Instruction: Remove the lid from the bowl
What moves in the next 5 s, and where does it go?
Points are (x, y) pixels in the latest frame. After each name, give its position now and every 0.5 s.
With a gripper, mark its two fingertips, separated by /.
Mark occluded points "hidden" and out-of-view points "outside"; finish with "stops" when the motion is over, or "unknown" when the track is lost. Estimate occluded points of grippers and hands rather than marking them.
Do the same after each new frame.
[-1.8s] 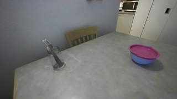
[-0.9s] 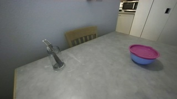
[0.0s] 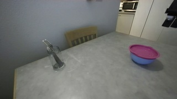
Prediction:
gripper: (173, 26)/(166, 26) (165, 31)/(156, 31) (163, 33)/(154, 34) (154, 41)/(146, 44) (147, 46)/(141, 50) (145, 47)/(140, 50) (144, 49)/(139, 53) (142, 52)/(137, 56) (141, 54)/(137, 58) (138, 56)/(138, 56) (138, 55)/(138, 56)

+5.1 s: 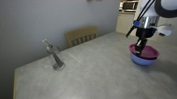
pink plastic lid: (144, 51) (142, 48) (139, 44) (134, 39) (132, 36) (135, 39) (139, 41) (139, 45) (138, 46) stops
gripper: (139, 55)/(138, 56) (138, 52)/(137, 53) (134, 48)/(134, 49) (128, 43)/(127, 43) (126, 37)/(125, 38) (130, 35)/(130, 36) (134, 41)/(133, 41) (134, 46)/(133, 46) (133, 49)/(132, 49) (134, 47)/(130, 48) (138, 42)/(131, 43)

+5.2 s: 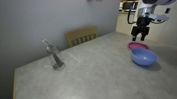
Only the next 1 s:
gripper: (142, 40)/(135, 41) (149, 37)/(140, 37) (152, 36)/(143, 36)

